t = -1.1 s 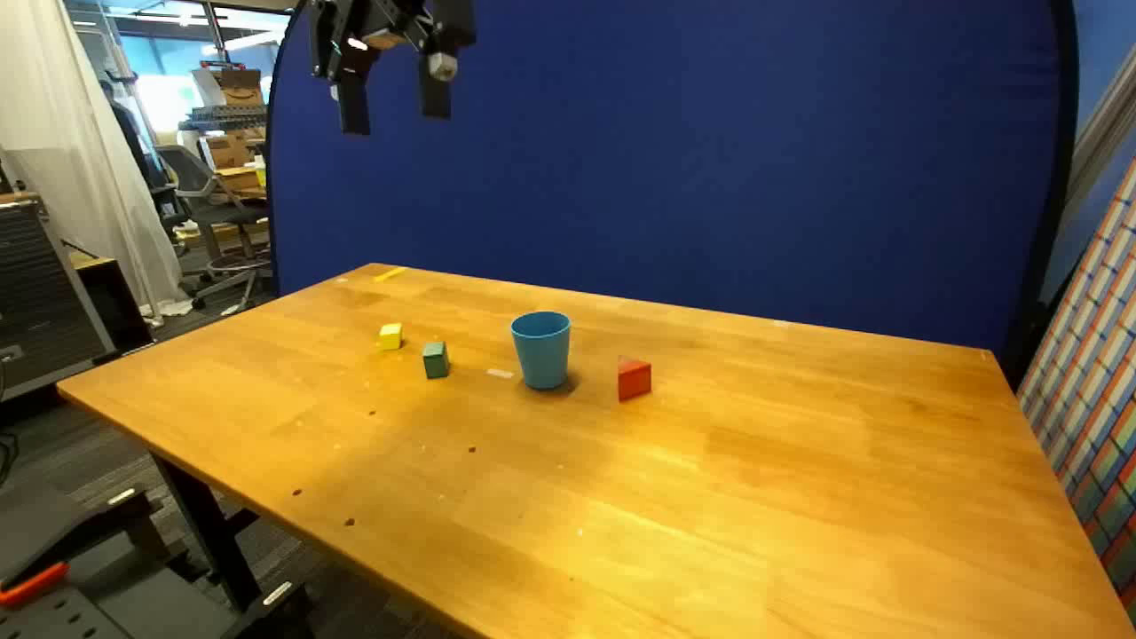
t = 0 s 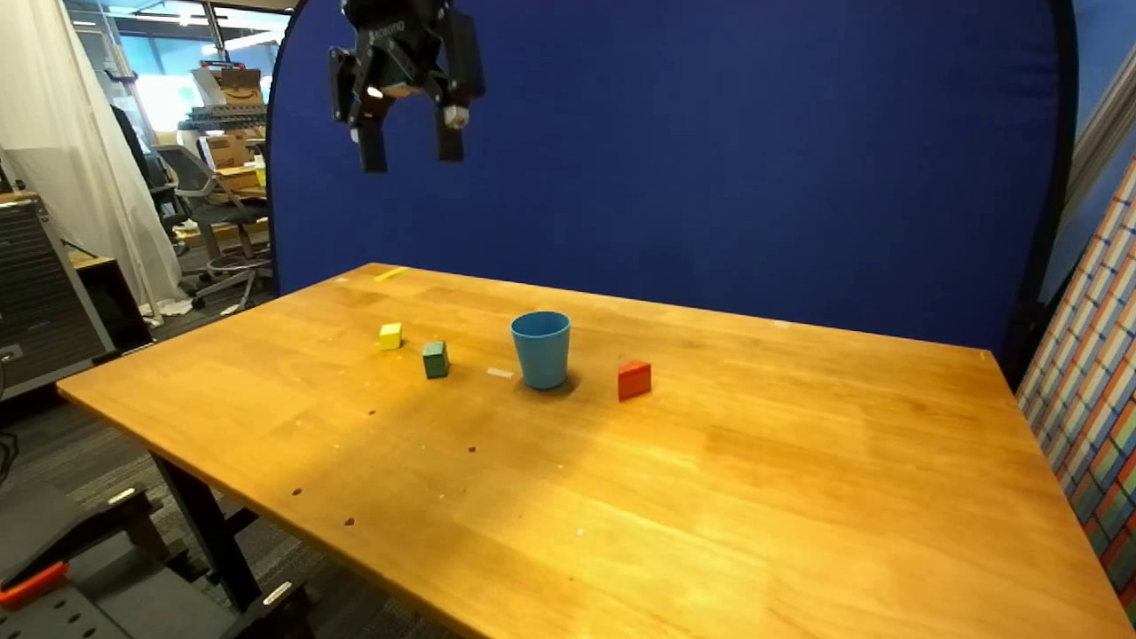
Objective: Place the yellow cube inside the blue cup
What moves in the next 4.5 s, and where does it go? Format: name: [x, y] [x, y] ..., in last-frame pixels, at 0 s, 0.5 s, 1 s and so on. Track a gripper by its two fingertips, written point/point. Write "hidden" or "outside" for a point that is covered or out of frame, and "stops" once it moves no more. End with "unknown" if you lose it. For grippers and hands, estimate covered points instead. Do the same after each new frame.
yellow cube: [391, 335] [391, 335] [391, 335] [391, 335] [391, 335] [384, 336] [415, 319] [484, 285] hidden hidden
gripper: [452, 162]/[380, 175] [426, 295]/[364, 298] [419, 327]/[360, 329] [418, 340]/[360, 341] [409, 353]/[352, 353] [404, 349]/[358, 350] [402, 343]/[380, 343] [498, 296]/[477, 299] [544, 290]/[523, 292] [560, 312]/[525, 312]

